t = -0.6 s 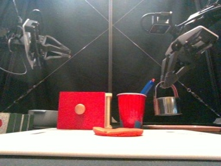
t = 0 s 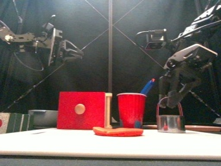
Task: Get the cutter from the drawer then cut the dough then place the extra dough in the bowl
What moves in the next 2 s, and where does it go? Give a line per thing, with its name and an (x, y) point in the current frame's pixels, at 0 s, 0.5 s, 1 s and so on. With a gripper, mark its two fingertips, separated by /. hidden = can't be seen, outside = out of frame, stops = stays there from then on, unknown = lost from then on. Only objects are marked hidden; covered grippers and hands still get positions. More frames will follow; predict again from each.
robot's left gripper: (77, 58)/(80, 50) (86, 80)/(91, 78) (89, 98)/(92, 98) (91, 104)/(94, 104) (92, 104)/(94, 104)
robot's right gripper: (172, 99)/(161, 101) (138, 75)/(132, 80) (110, 86)/(110, 86) (78, 107)/(78, 107) (81, 110)/(81, 110)

